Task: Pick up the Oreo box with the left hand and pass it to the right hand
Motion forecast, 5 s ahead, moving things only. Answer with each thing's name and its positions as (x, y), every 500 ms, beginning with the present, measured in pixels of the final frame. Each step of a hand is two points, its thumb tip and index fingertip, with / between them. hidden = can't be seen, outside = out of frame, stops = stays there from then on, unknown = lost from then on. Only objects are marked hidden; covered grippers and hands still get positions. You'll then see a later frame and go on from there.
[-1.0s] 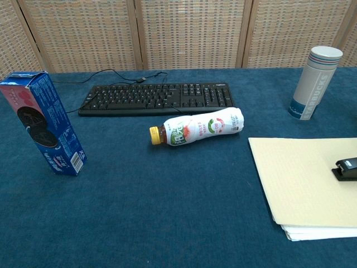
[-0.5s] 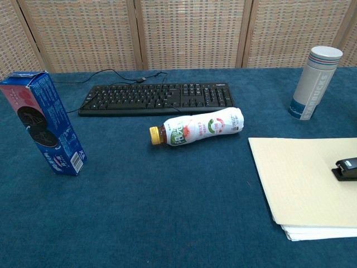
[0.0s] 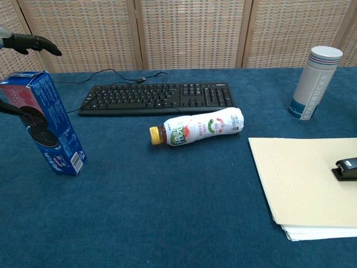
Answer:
blue and pink Oreo box: (45, 123) (41, 123) (49, 95) (117, 46) (191, 43) (246, 53) (266, 56) (269, 56) (270, 51) (278, 48) (282, 54)
left robot hand: (25, 114)/(61, 55) (33, 115)/(44, 84) (39, 83)/(38, 57) (82, 28)/(81, 47) (154, 29)/(148, 52) (209, 42)/(197, 63) (226, 48)/(214, 67) (229, 49)/(218, 68) (233, 49)/(222, 64) (181, 35)/(170, 39) (39, 67)/(31, 9)
right robot hand: outside outside outside outside outside (348, 79)/(321, 10) (308, 93)/(273, 21) (283, 87)/(256, 25) (280, 76)/(269, 30) (286, 71)/(280, 29) (291, 78)/(284, 36)

